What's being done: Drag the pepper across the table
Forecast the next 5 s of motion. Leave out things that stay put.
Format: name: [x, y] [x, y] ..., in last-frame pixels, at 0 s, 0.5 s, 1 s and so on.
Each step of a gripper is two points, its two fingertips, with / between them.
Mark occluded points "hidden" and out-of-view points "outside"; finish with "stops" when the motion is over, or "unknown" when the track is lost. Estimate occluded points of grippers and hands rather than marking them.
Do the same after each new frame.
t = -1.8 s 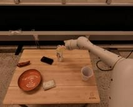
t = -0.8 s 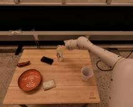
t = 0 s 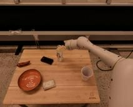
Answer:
robot's right gripper: [54, 49]/[61, 41] [54, 49]/[60, 40] [50, 49]/[54, 38] [46, 53]/[47, 41] [43, 58]/[41, 47] [41, 62]/[37, 50] [38, 62]/[33, 52] [36, 62]/[31, 52] [32, 63]/[28, 53] [29, 65]/[24, 55] [28, 67]/[22, 58]

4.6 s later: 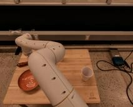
dark red pepper: [24, 64] [24, 64] [24, 64] [24, 64] [24, 64] [28, 60] [32, 58] [36, 57] [41, 56] [45, 55] [47, 57]
robot's right gripper: [29, 65]/[23, 56] [28, 67]/[22, 58] [28, 67]/[23, 60] [26, 66]/[24, 63] [26, 65]/[25, 62] [30, 61]/[29, 59] [35, 60]/[34, 57] [39, 59]/[38, 57] [43, 58]/[43, 56] [48, 57]/[48, 55] [51, 60]/[50, 52]

